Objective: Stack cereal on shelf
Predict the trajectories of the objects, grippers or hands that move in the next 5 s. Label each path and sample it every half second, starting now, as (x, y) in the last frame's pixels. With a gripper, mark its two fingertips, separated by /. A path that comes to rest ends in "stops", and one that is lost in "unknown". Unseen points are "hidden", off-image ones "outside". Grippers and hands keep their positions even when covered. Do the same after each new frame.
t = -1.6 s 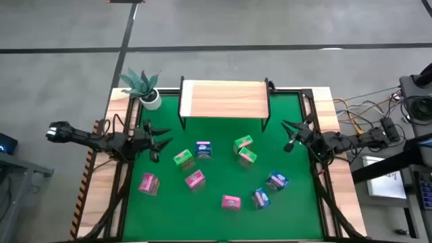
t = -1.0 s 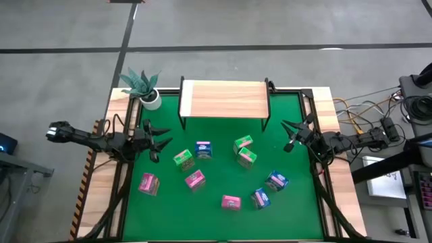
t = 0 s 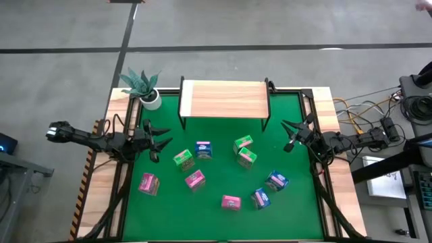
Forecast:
robot's left gripper: (171, 131)/(172, 138) (167, 126)/(168, 134) (158, 119)/(157, 125) (162, 121)/(162, 127) (171, 126)/(172, 135) (178, 129)/(179, 138) (175, 125)/(177, 135) (174, 119)/(177, 128) stops
robot's right gripper: (278, 124)/(279, 123) (278, 124)/(279, 123) (278, 124)/(279, 123) (280, 122)/(280, 121) (276, 134)/(276, 133) (278, 138)/(278, 136) (269, 126)/(269, 125) (250, 131)/(250, 130) (240, 132)/(240, 130) (242, 136)/(241, 135) (241, 137)/(241, 135)

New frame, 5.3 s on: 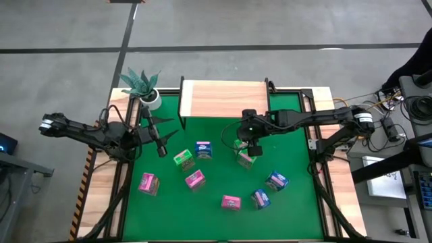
green cereal box: (243, 145) (243, 145) (243, 145) (243, 145) (243, 145) (243, 144) (240, 138) (230, 123) (218, 102) (212, 89) (210, 86)
robot's left gripper: (176, 119)/(179, 128) (176, 119)/(179, 128) (176, 119)/(179, 128) (176, 119)/(179, 128) (176, 119)/(179, 128) (176, 119)/(180, 128) (176, 119)/(180, 128) (169, 110)/(173, 119) stops
robot's right gripper: (239, 137)/(239, 135) (240, 138)/(240, 129) (246, 146)/(245, 134) (248, 145)/(247, 133) (245, 147)/(244, 136) (245, 145)/(244, 137) (242, 141)/(241, 134) (232, 124)/(233, 117) (219, 97)/(221, 90) (214, 83)/(216, 77) (213, 84)/(215, 77)

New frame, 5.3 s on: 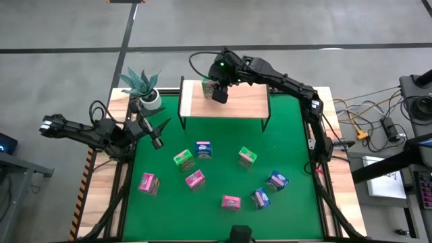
robot's right gripper: (213, 86)/(215, 78) (213, 82)/(217, 71) (231, 85)/(233, 81) (223, 87)/(223, 87) (214, 79)/(214, 79) (218, 97)/(218, 97) (204, 95)/(204, 95) (202, 92)/(202, 91) (200, 89)/(200, 89) (202, 89)/(203, 88) (207, 87)/(207, 87)

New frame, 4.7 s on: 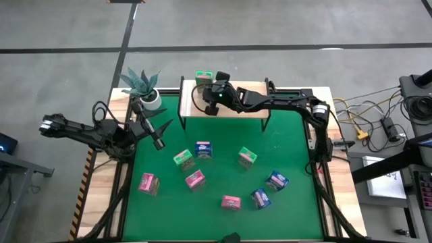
robot's left gripper: (168, 110)/(173, 118) (168, 110)/(173, 118) (168, 109)/(173, 118) (168, 110)/(173, 118) (170, 111)/(174, 120) (178, 118)/(181, 126) stops
robot's right gripper: (207, 88)/(207, 87) (205, 88)/(205, 88) (202, 86)/(203, 85) (206, 96)/(206, 96) (217, 125)/(217, 125) (235, 138)/(235, 138) (247, 151)/(247, 151) (263, 160)/(263, 159) (276, 179)/(278, 173) (278, 186)/(281, 174) (278, 184)/(283, 174)

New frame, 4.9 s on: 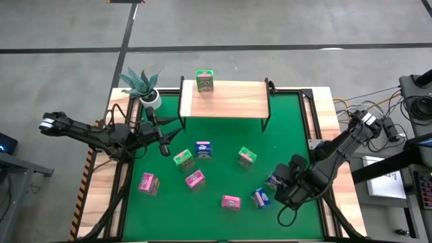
blue cereal box: (277, 181) (277, 181) (277, 181) (277, 178) (273, 171) (255, 140) (236, 96) (231, 82) stops
robot's right gripper: (278, 184)/(282, 174) (277, 184)/(282, 174) (277, 184)/(282, 175) (278, 183)/(282, 175) (274, 171)/(276, 165) (257, 138)/(259, 132) (237, 95)/(239, 89) (231, 84)/(231, 78) (231, 84)/(232, 76) (230, 78)/(232, 69) (227, 97)/(227, 93)

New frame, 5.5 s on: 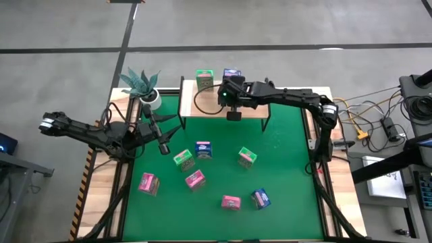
robot's right gripper: (229, 97)/(229, 97) (231, 92)/(231, 92) (232, 91)/(232, 91) (229, 89)/(229, 89) (228, 88)/(228, 88) (229, 88)/(229, 88) (222, 98)/(222, 98) (213, 139)/(213, 138) (209, 151)/(209, 151) (206, 152)/(206, 143) (203, 152)/(204, 138)

